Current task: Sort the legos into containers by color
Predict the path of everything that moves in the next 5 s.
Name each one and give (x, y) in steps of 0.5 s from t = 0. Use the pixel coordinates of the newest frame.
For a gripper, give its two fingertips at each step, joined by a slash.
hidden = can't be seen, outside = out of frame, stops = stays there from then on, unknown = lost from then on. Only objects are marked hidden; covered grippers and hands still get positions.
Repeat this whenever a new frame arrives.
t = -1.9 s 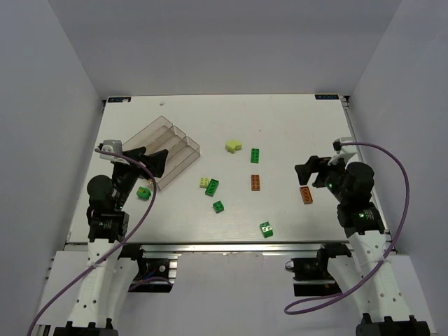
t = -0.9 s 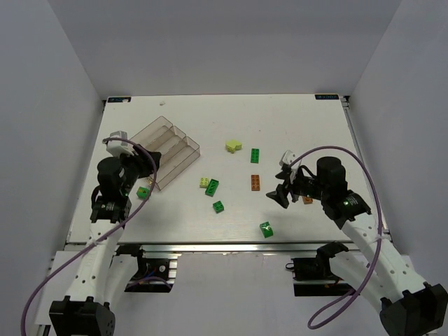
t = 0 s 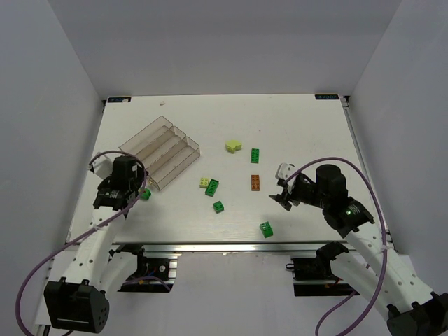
small green square brick: hidden hidden (141, 192) (141, 192) (142, 192) (144, 192) (145, 192) (145, 192) (145, 192) (147, 194) (152, 192)
small green brick: (146, 195) (146, 195) (146, 195) (145, 196) (146, 196) (148, 195) (148, 195) (148, 195) (148, 195) (150, 196) (156, 194)
robot's left gripper: (126, 189)/(139, 172) (131, 205)/(140, 188) (133, 201)/(139, 186) (133, 202)/(138, 188) (135, 198)/(139, 185) (137, 197)/(142, 183) (136, 201)/(142, 184) (137, 199)/(143, 184) (138, 200)/(145, 184) (142, 197)/(145, 188) (144, 198)/(149, 190)

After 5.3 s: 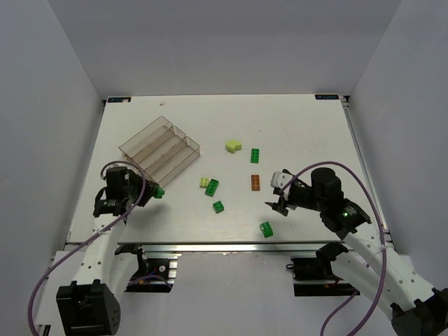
small green square brick: (156, 191) (174, 171) (191, 152) (201, 151) (204, 158) (206, 163) (206, 163) (207, 163) (208, 164) stops
small green brick: (160, 193) (176, 175) (193, 157) (200, 157) (203, 164) (204, 169) (204, 169) (205, 169) (206, 169) (208, 173) (208, 173)
robot's left gripper: (153, 192)/(157, 185) (168, 165)/(171, 161) (193, 150)/(195, 149) (199, 152)/(199, 152) (205, 161)/(204, 160) (206, 162)/(205, 161) (206, 162)/(206, 161) (207, 162)/(206, 161) (207, 162)/(207, 162) (208, 164)/(208, 165) (208, 164)/(208, 165)
robot's right gripper: (265, 202)/(270, 182) (251, 213)/(253, 191) (217, 194)/(218, 175) (217, 189)/(218, 174) (212, 181)/(214, 170) (205, 174)/(206, 167) (205, 172)/(206, 168) (205, 169)/(205, 166) (205, 169)/(205, 168) (208, 173)/(207, 172) (207, 174)/(207, 172)

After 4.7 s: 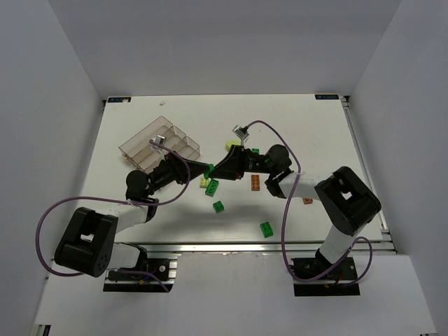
small green square brick: (210, 168) (209, 166) (200, 147) (180, 132) hidden hidden (174, 165) stops
small green brick: (208, 174) (207, 173) (207, 185) (209, 175) (211, 172) (207, 159) (203, 147) (189, 143) (186, 152) hidden hidden
robot's left gripper: (209, 164)/(209, 166) (208, 162)/(208, 164) (198, 144)/(199, 146) (172, 132)/(178, 129) (163, 154)/(170, 150) (161, 160)/(175, 154) (159, 149)/(177, 141) (149, 136)/(170, 132) (146, 136)/(168, 132) stops
robot's right gripper: (208, 174)/(207, 173) (207, 173)/(206, 171) (207, 184)/(207, 182) (209, 175)/(210, 172) (211, 172)/(214, 169) (211, 171)/(214, 168) (207, 158)/(210, 153) (186, 146)/(190, 139) (182, 153)/(185, 146) (181, 154)/(187, 144) (203, 167)/(208, 151)

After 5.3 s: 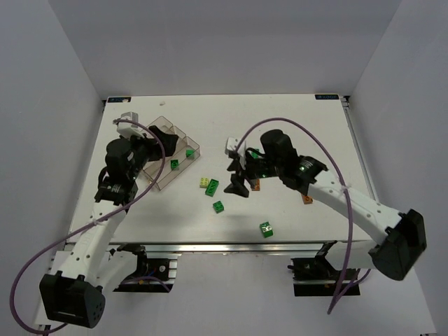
long green brick: (212, 188) (212, 188) (212, 188) (212, 188) (212, 188) (212, 187) (211, 187) (210, 186) hidden hidden (167, 157)
robot's left gripper: (157, 139)/(177, 135) (191, 161)/(207, 161) (203, 176)/(210, 177) (206, 172)/(218, 174) (210, 179)/(221, 182) (209, 180)/(220, 184) (208, 182)/(217, 186) (206, 178)/(214, 181) (171, 135)/(180, 135) (162, 143)/(170, 142) (161, 150)/(170, 150)
robot's right gripper: (224, 190)/(227, 170) (243, 204)/(245, 188) (246, 193)/(247, 189) (246, 194)/(247, 189) (246, 194)/(248, 188) (245, 196)/(246, 190) stops

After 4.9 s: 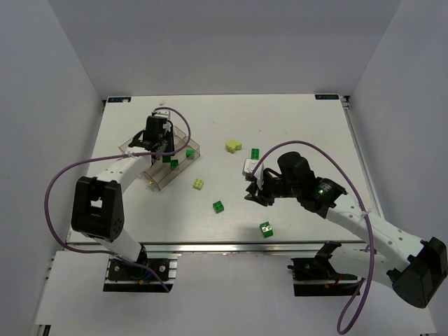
long green brick: (167, 155) (170, 167) (166, 173) stops
small green square brick: (218, 207) (218, 207) (218, 207) (218, 207) (218, 207) (217, 204) hidden hidden hidden hidden (186, 149)
robot's left gripper: (162, 149)/(170, 149) (160, 151)/(170, 150) (159, 149)/(171, 149) (159, 128)/(181, 128) (155, 129)/(177, 129) (154, 127)/(177, 127) (153, 127)/(176, 127) (137, 126)/(162, 122) stops
robot's right gripper: (244, 198)/(246, 191) (244, 198)/(245, 191) (243, 200)/(245, 191) (237, 218)/(232, 195) (225, 214)/(218, 197) (219, 209)/(214, 196) (213, 200)/(210, 192) (192, 174)/(190, 165) (183, 157)/(182, 149) (180, 158)/(178, 146) (192, 165)/(190, 144)

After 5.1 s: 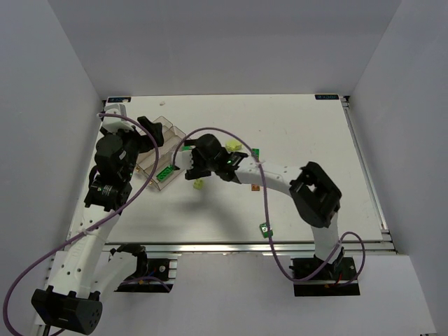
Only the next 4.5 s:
flat green rectangular brick: (255, 155) (255, 155) (255, 155) (255, 155) (246, 152) (233, 146) (220, 141) (201, 144) (188, 151) (180, 159)
robot's right gripper: (198, 164)/(198, 143) (244, 138)/(262, 129) (246, 145)/(263, 142) (249, 151)/(262, 149) (251, 153)/(261, 152) (250, 154)/(258, 153) (218, 140)/(225, 137) (181, 140)/(187, 137) (179, 145)/(188, 140) (185, 149)/(192, 143)

